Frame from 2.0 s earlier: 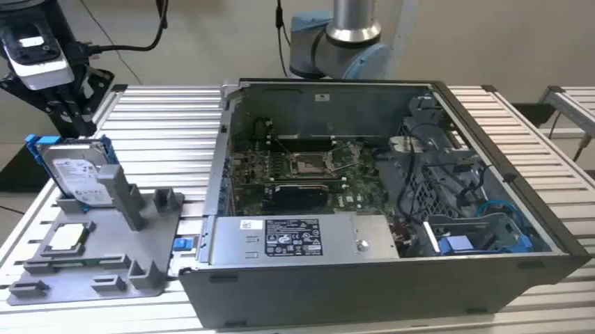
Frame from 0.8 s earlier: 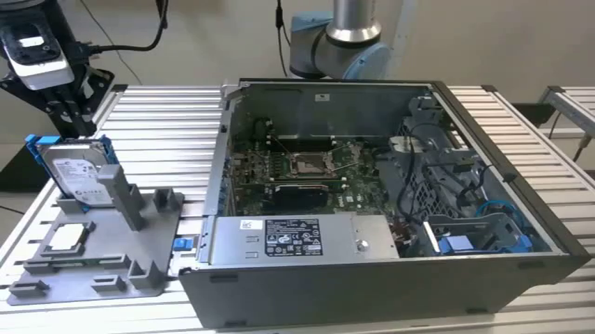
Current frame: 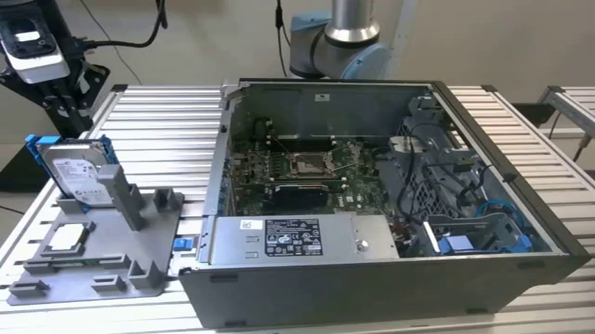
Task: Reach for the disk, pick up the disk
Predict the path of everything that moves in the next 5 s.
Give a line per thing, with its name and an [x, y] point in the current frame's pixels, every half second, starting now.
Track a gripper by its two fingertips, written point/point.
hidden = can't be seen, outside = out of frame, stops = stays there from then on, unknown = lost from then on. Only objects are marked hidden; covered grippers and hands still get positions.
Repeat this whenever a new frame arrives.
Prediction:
gripper: [84, 126]/[84, 126] [71, 126]/[71, 126] [56, 126]/[56, 126] [46, 127]/[46, 127] [39, 127]/[39, 127] stops

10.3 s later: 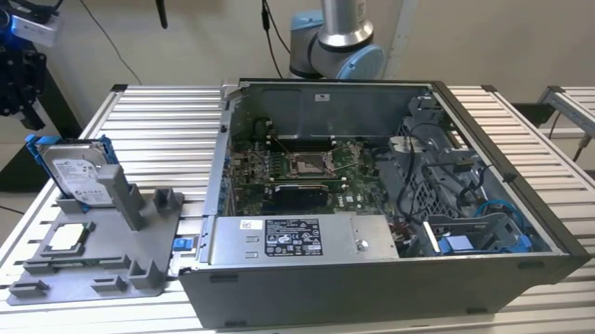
gripper: [36, 127]/[36, 127] [38, 127]/[38, 127] [39, 128]/[39, 128] [40, 129]/[40, 129] [40, 130]/[40, 130] [52, 105]/[16, 143] stops

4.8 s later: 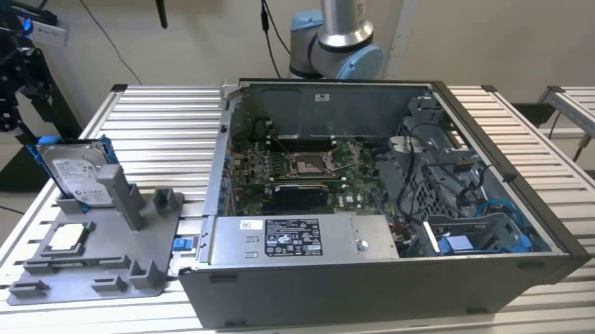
gripper: [54, 109]/[19, 146] [54, 109]/[19, 146] [55, 110]/[20, 148] [58, 114]/[25, 151] [62, 118]/[29, 156] [65, 122]/[34, 159] [68, 125]/[39, 163] [71, 130]/[43, 167] [73, 134]/[46, 171] stops

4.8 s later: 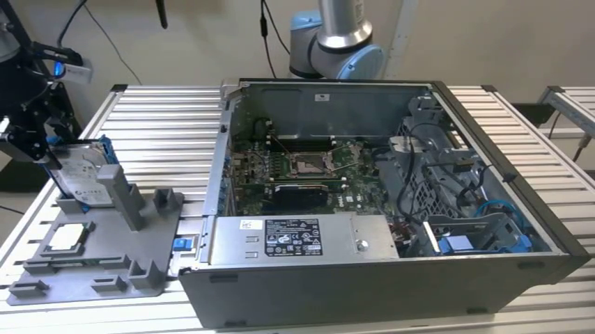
gripper: [74, 135]/[47, 172] [75, 136]/[48, 173] [77, 138]/[50, 176] [79, 141]/[54, 178] [81, 144]/[56, 181] [81, 145]/[57, 182] [82, 146]/[57, 183] [77, 162]/[69, 174] [74, 169]/[74, 169] stops

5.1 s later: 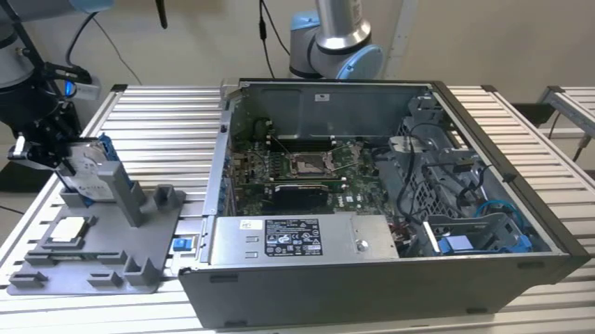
hard disk in blue caddy: [84, 170] [84, 170] [83, 170] [83, 170] [82, 169] [82, 169] [81, 167] [80, 165] [79, 160] [77, 153] [75, 147]
gripper: [74, 169]/[74, 169] [74, 170]/[74, 170] [74, 170]/[74, 170] [73, 168]/[73, 168] [72, 167]/[72, 167] [71, 167]/[71, 167] [71, 167]/[71, 167] [70, 164]/[70, 164] [64, 156]/[64, 156] [58, 146]/[58, 146] [55, 141]/[55, 141]

